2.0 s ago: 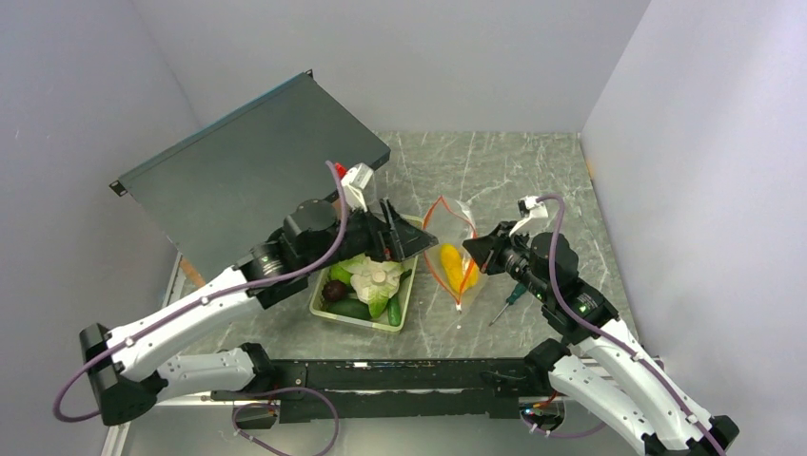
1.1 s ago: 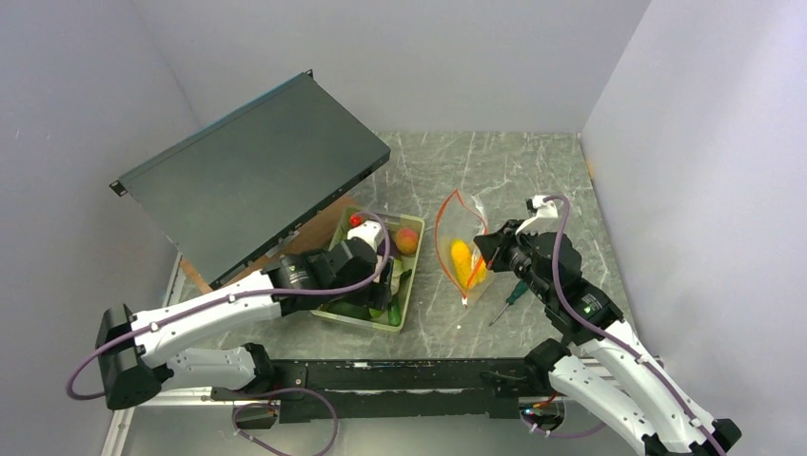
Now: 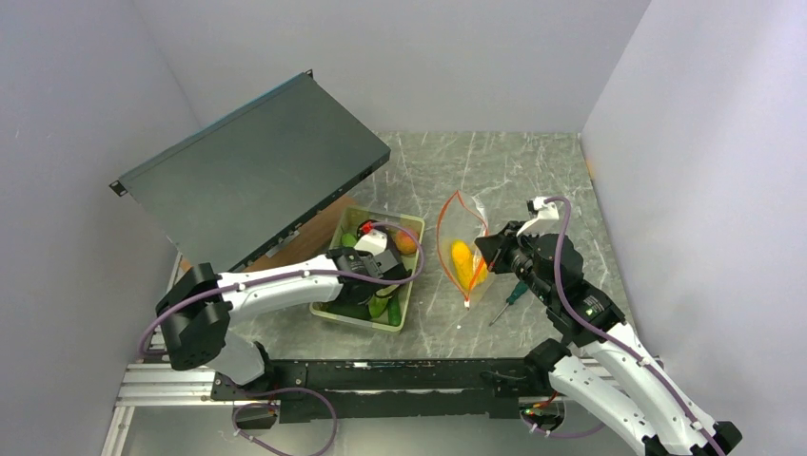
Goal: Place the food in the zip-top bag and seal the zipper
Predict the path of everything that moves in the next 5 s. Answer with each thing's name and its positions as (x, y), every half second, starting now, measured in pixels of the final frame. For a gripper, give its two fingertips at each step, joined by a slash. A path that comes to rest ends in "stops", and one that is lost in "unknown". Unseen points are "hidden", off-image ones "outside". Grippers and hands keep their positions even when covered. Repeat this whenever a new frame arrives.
clear zip-top bag with orange zipper: (464, 249) (464, 249) (463, 250) (460, 251) (456, 255) (454, 260) (453, 262) (451, 263) (452, 260) stops
dark red plum: hidden hidden hidden (376, 273) (420, 263) (448, 253) (447, 254) (440, 256) (441, 258) (451, 276) (463, 291)
bright yellow vegetable: (463, 263) (463, 263) (462, 264) (460, 264) (455, 269) (452, 275) (452, 277) (450, 283) (455, 274) stops
orange-yellow fruit: (480, 270) (479, 270) (478, 270) (477, 271) (473, 273) (469, 276) (469, 282) (466, 290) (469, 278) stops
robot's left gripper: (330, 283)/(350, 291) (328, 286)/(344, 292) (340, 281)/(353, 287) (363, 267)/(377, 271) (414, 249)/(426, 256) (434, 241)/(446, 246) (439, 238)/(452, 242) (438, 227)/(461, 231) (433, 232)/(465, 240) (407, 250)/(432, 259) (414, 273)/(442, 287)
robot's right gripper: (478, 239)/(478, 239) (478, 239)/(478, 239) (476, 240)/(476, 240) (473, 240)/(474, 240) (466, 244)/(466, 244) (463, 245)/(463, 245) (461, 246)/(461, 246) (458, 245)/(458, 245) (463, 246)/(463, 246) (465, 245)/(465, 245) (470, 247)/(470, 247)

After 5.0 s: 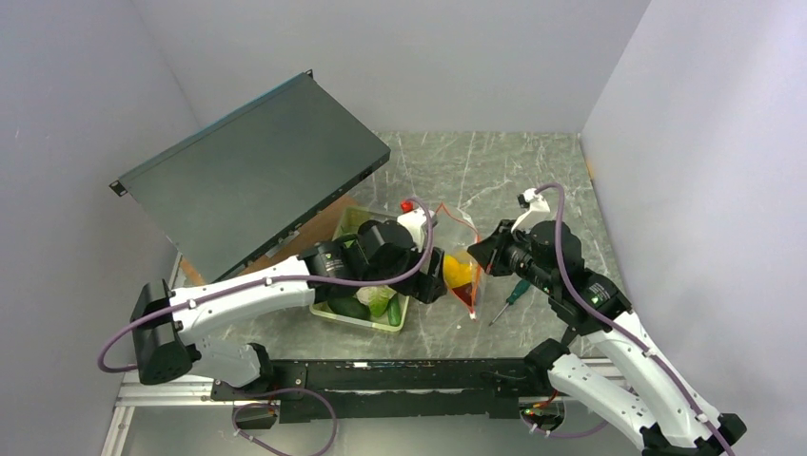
clear zip-top bag with orange zipper: (458, 258) (462, 256) (469, 257) (477, 257) (475, 250) (471, 248) (467, 246) stops
dark red plum: (464, 292) (467, 291) (475, 292) (483, 289) (486, 281) (478, 280) (472, 280) stops
bright yellow vegetable: (454, 270) (456, 269) (452, 282) (457, 288) (470, 271) (462, 265) (456, 261) stops
orange-yellow fruit: (467, 273) (469, 272) (466, 287) (471, 292) (488, 273) (483, 270) stops
robot's left gripper: (416, 274)/(445, 288) (424, 248)/(452, 260) (463, 258)/(463, 258) (452, 258)/(452, 258) (445, 249)/(455, 251) (394, 249)/(426, 259) (348, 283)/(383, 294) (340, 297)/(374, 307) (337, 301)/(370, 314) (341, 300)/(367, 312) (366, 288)/(370, 289)
robot's right gripper: (470, 248)/(470, 248) (475, 244)/(475, 244) (491, 238)/(492, 238) (502, 245)/(502, 245) (504, 235)/(505, 235) (497, 233)/(497, 233) (491, 232)/(491, 232) (489, 233)/(489, 233) (489, 233)/(489, 233) (488, 233)/(488, 233) (482, 234)/(482, 234)

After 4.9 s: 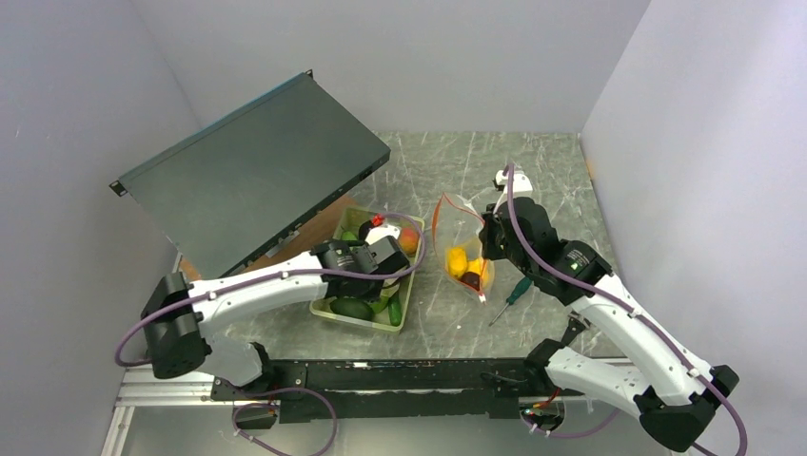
dark green avocado: (352, 309) (349, 307) (349, 307) (349, 307) (352, 307) (356, 300) (391, 272) (433, 235) (453, 237) (460, 269) (462, 275)
light green gourd: (351, 244) (351, 244) (351, 244) (351, 244) (346, 246) hidden hidden (344, 261) hidden (347, 258) hidden
robot's left gripper: (366, 289)/(370, 291) (366, 275)/(372, 277) (341, 293)/(374, 304) (338, 301)/(372, 314) (342, 306)/(365, 316) (346, 290)/(371, 299) (384, 262)/(406, 275) (439, 223)/(455, 241) (448, 209)/(470, 234) (437, 208)/(460, 233) (383, 240)/(411, 260)

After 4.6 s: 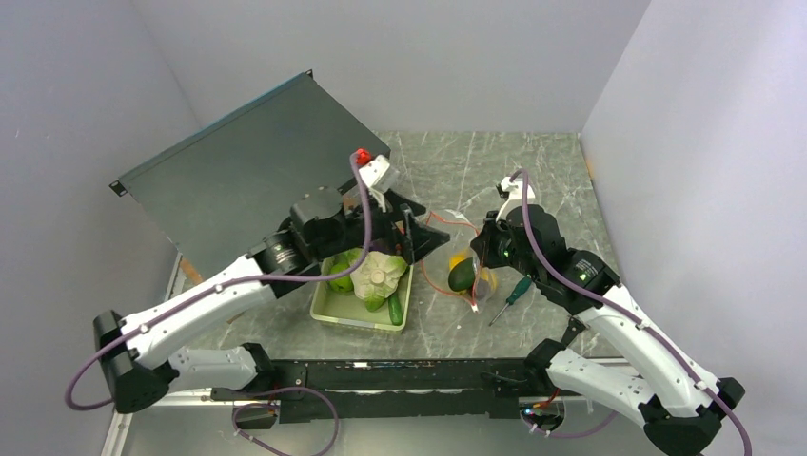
bright green round fruit: (342, 281) hidden hidden hidden hidden hidden hidden hidden (354, 296) (353, 303) (351, 306)
light green gourd: (347, 258) hidden (344, 248) (344, 248) (347, 246) (352, 242) hidden hidden hidden hidden (343, 256)
robot's left gripper: (426, 210)/(448, 236) (369, 252)/(399, 269) (341, 274)/(368, 295) (334, 271)/(358, 292) (338, 271)/(357, 288) (355, 275)/(374, 290) (347, 259)/(347, 259) (351, 248)/(351, 248) (349, 272)/(349, 272) (350, 283)/(370, 292) (343, 291)/(368, 305)

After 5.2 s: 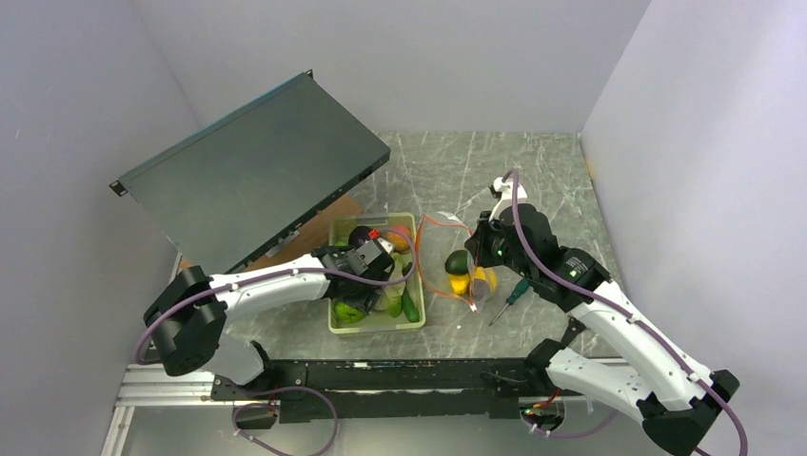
dark green avocado: (458, 262) (458, 263) (454, 265) (450, 267) (450, 265) (449, 264) (449, 262) (462, 260) (471, 260) stops
bright green round fruit: (351, 307) (352, 302) (374, 279) (398, 262) (419, 273) (439, 284) (447, 286) (458, 284) (466, 283) stops
robot's left gripper: (343, 294)/(365, 306) (347, 288)/(362, 296) (352, 270)/(367, 278) (403, 242)/(414, 253) (437, 244)/(448, 253) (435, 241)/(458, 258) (391, 243)/(415, 263) (363, 274)/(393, 287) (395, 294)/(409, 295) (410, 305)/(425, 301) (394, 311)/(405, 307)
robot's right gripper: (468, 243)/(468, 243) (467, 244)/(467, 243) (465, 245)/(466, 245) (461, 244)/(461, 244) (459, 244)/(459, 244) (459, 244)/(460, 244) (464, 243)/(464, 243) (477, 241)/(477, 241) (492, 242)/(492, 242) stops

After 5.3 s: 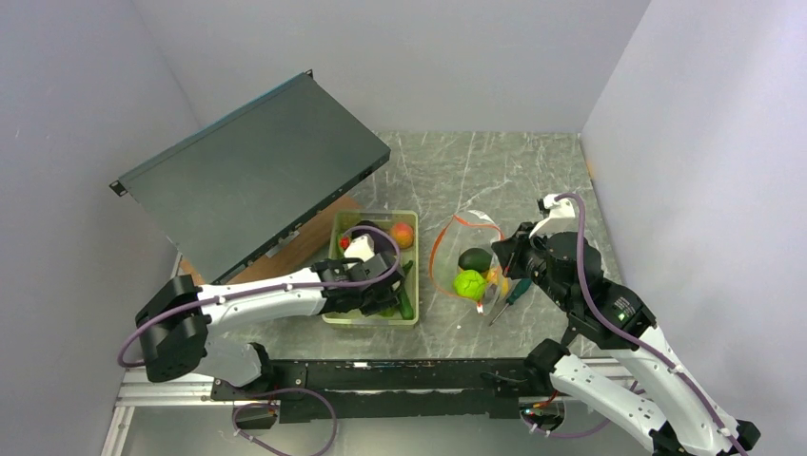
clear zip-top bag with orange zipper: (469, 262) (469, 262) (469, 264) (467, 266) (463, 266) (454, 263) (445, 266) (442, 268) (441, 269) (442, 269) (453, 265)
dark red plum: (492, 292) (492, 292) (492, 294) (490, 296) (487, 295) (477, 292) (464, 289) (460, 290) (460, 291) (462, 292) (475, 292)
dark green avocado: (475, 261) (475, 261) (475, 262) (473, 265) (469, 265) (459, 263) (443, 260) (440, 261) (442, 262) (446, 263) (463, 262)
bright green round fruit: (469, 285) (470, 286) (470, 288) (469, 290) (465, 289) (455, 286) (440, 285) (437, 286) (437, 287) (440, 288) (455, 286)
slender green cucumber: (405, 291) (406, 294) (405, 296) (400, 290) (394, 273) (398, 258) (423, 256) hidden hidden hidden (449, 263)
orange-yellow fruit: (499, 281) (499, 281) (499, 283) (498, 285) (495, 285) (488, 281) (475, 280) (470, 282) (470, 285) (472, 287) (484, 285)
robot's left gripper: (385, 305)/(395, 301) (398, 309)/(411, 303) (399, 314)/(410, 308) (389, 311)/(393, 310) (382, 295)/(386, 294) (376, 288)/(380, 289) (397, 288)/(401, 291) (405, 269)/(410, 271) (419, 271)/(424, 273) (418, 270)/(441, 279) (376, 268)/(407, 278)
robot's right gripper: (494, 244)/(494, 243) (494, 245)/(495, 245) (493, 245)/(493, 245) (492, 247)/(492, 247) (486, 246)/(487, 246) (471, 240)/(471, 240) (457, 242)/(457, 241) (451, 246)/(451, 246) (449, 250)/(449, 250) (457, 245)/(458, 245) (485, 244)/(486, 244)

